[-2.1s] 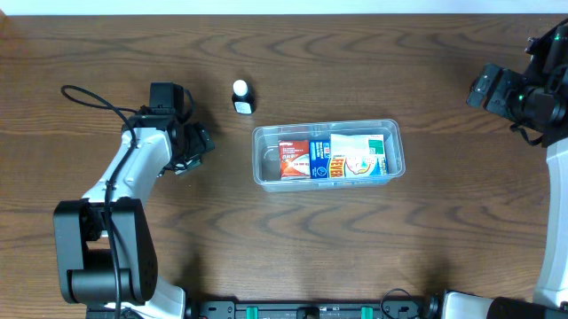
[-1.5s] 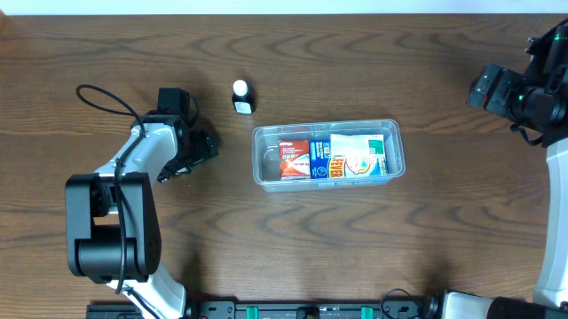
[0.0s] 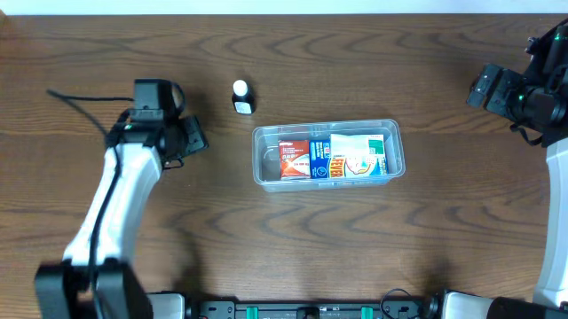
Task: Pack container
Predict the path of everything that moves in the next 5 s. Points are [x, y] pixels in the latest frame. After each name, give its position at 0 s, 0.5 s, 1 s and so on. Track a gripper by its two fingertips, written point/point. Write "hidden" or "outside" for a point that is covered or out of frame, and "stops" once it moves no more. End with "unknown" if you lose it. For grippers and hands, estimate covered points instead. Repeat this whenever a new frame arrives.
small green box with white circle: hidden [272, 138] hidden hidden hidden hidden hidden hidden hidden hidden [299, 159]
robot's left gripper: [179, 142]/[203, 134] [252, 141]/[277, 143] [280, 151]/[306, 153] [280, 157]/[305, 159] [281, 159]/[305, 160] [283, 158]/[307, 159] [286, 164]/[310, 166] [283, 164]/[314, 166] [285, 164]/[317, 166] [282, 148]/[317, 155] [201, 91]/[249, 92]

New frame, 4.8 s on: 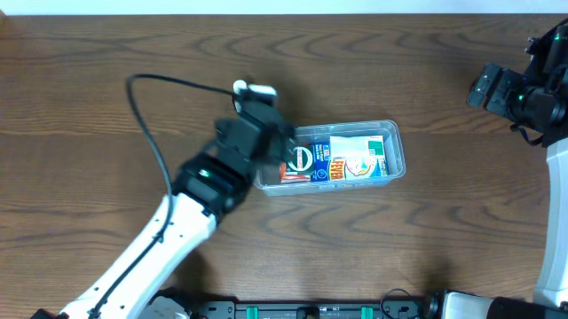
robot's left gripper: [241, 119]/[287, 127] [190, 71]/[236, 69] [208, 83]/[249, 85] [217, 86]/[252, 89] [221, 87]/[250, 89] [221, 90]/[249, 92] [213, 81]/[244, 85] [196, 16]/[236, 23] [221, 65]/[251, 72] [217, 70]/[247, 77] [221, 82]/[249, 88]

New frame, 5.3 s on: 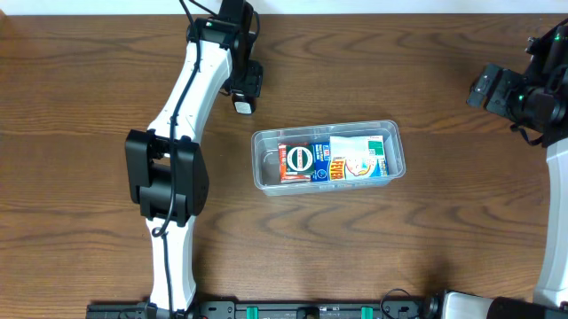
dark bottle with white cap: [242, 97] [242, 97] [242, 98] [238, 98] [234, 101] [248, 125] [263, 148] [273, 149] [278, 149] [272, 145] [269, 144]
robot's left gripper: [224, 83]/[252, 90] [231, 90]/[247, 94] [235, 90]/[245, 93] [232, 93]/[242, 95] [223, 94]/[234, 97] [252, 127]/[263, 132] [256, 138]/[268, 142] [275, 138]/[286, 142] [270, 140]/[282, 142] [263, 137]/[274, 139] [261, 136]/[272, 138]

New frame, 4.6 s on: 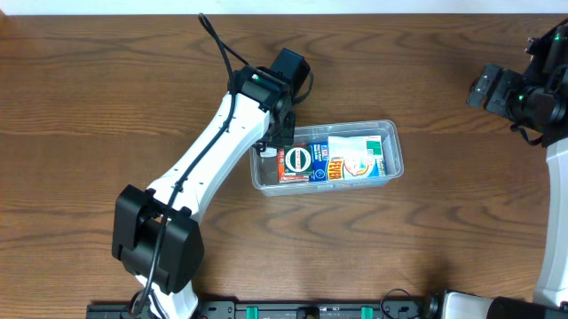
small green box with white circle: [297, 159] [297, 159] [297, 159] [297, 159] [296, 160] [296, 161] [293, 159] [289, 156] stops
dark bottle with white cap: [269, 144] [269, 144] [269, 146] [269, 147] [268, 149] [267, 149] [264, 148] [258, 147] stops
clear plastic container: [327, 158] [327, 158] [327, 158] [327, 158] [326, 158] [325, 158] [322, 157] [317, 155] stops
robot's left gripper: [261, 137]/[273, 139] [261, 136]/[272, 138] [261, 142]/[272, 143] [262, 141]/[272, 142] [261, 142]/[272, 142] [259, 145]/[270, 145] [259, 141]/[269, 139] [249, 140]/[259, 134] [248, 146]/[257, 139] [246, 153]/[263, 141] [251, 150]/[272, 138]

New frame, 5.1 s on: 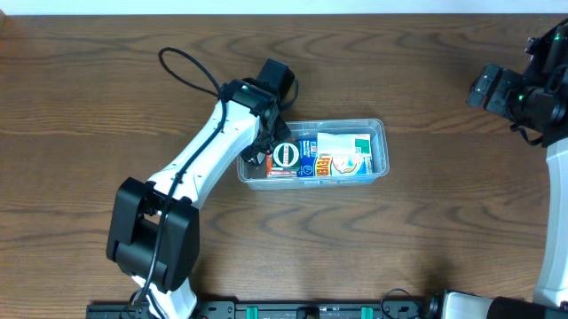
robot's left gripper: [251, 149]/[277, 137] [229, 137]/[270, 137] [207, 162]/[257, 185] [217, 181]/[261, 214] [209, 177]/[254, 207] [171, 159]/[220, 172] [158, 165]/[208, 173] [163, 169]/[212, 178] [165, 174]/[213, 184] stops

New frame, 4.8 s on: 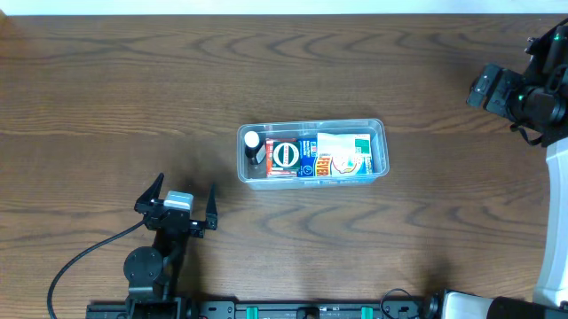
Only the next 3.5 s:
robot's right gripper: [474, 85]/[523, 105] [467, 84]/[517, 102] [435, 108]/[493, 108] [420, 160]/[473, 156] [408, 177]/[456, 174] [412, 178]/[460, 177] stops

